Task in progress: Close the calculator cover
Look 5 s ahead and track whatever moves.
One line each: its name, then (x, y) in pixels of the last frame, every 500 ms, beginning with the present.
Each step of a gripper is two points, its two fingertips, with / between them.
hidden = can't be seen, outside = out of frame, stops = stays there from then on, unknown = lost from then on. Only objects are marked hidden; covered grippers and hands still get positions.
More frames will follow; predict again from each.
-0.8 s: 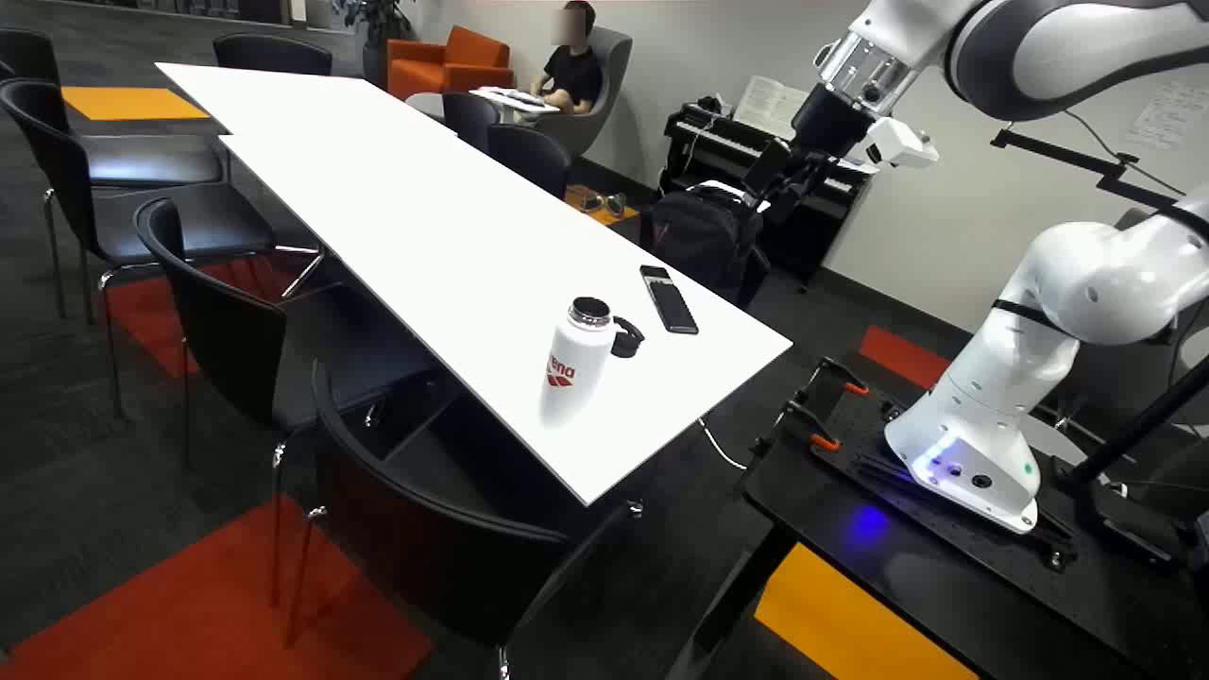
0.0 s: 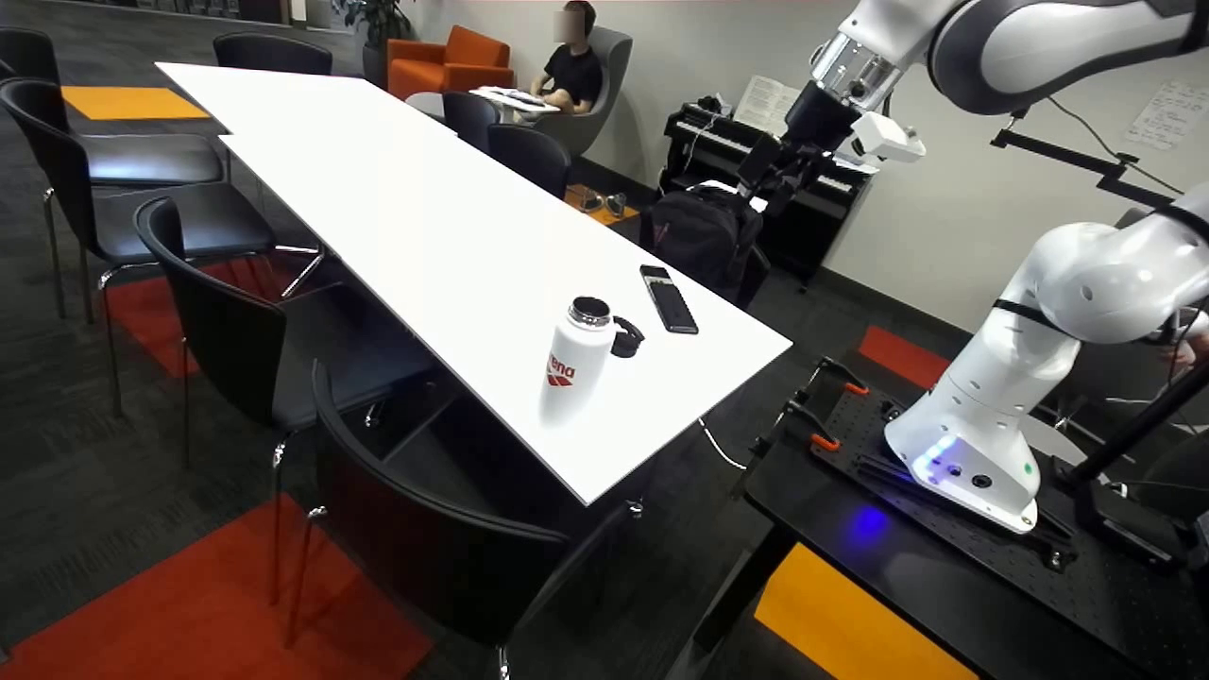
gripper: (767, 210)/(734, 210) (751, 234)/(717, 232) (746, 259)/(714, 262) (743, 255)/(710, 258) (729, 252)/(697, 256) (716, 264)/(685, 271) (710, 269)/(687, 273) (686, 284)/(683, 284) (673, 291)/(673, 291) (668, 289)/(668, 289) (666, 282)/(666, 282)

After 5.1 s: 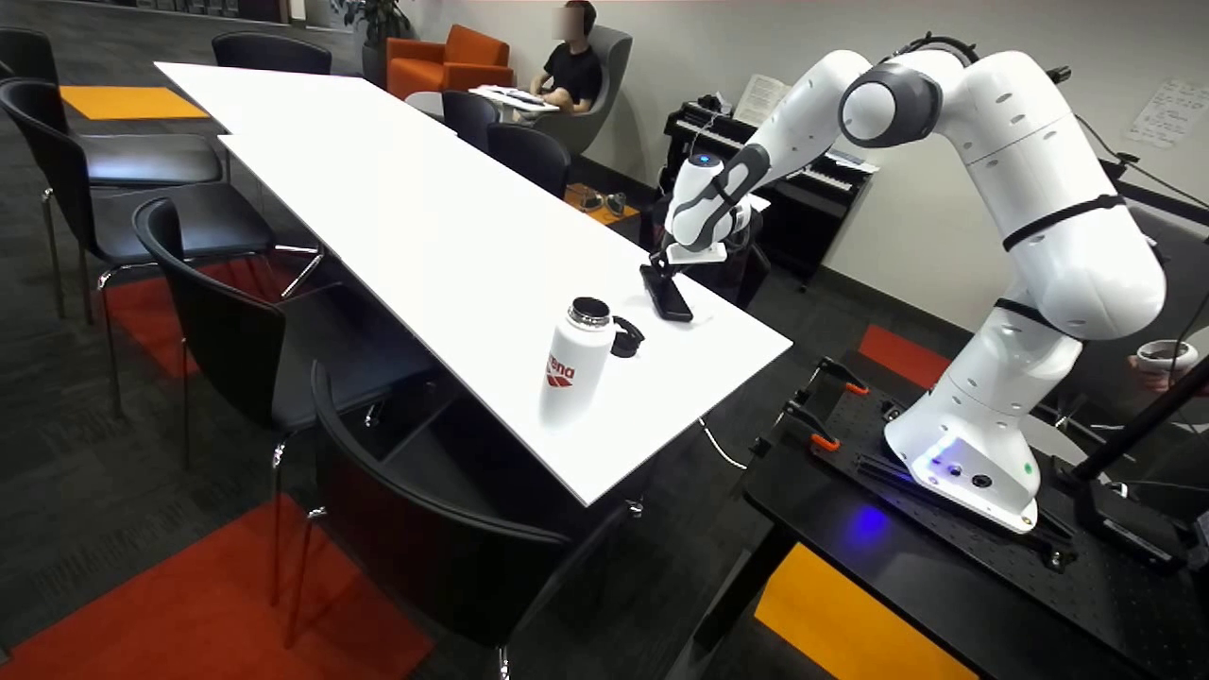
gripper: (666, 281)/(666, 281) (672, 273)/(672, 273) (673, 267)/(667, 267) (707, 259)/(682, 260) (696, 278)/(686, 280) (682, 301)/(682, 301) (686, 312)/(686, 312) (683, 319)/(683, 320) (676, 318)/(676, 318) (675, 307)/(675, 307) (674, 303)/(674, 303)

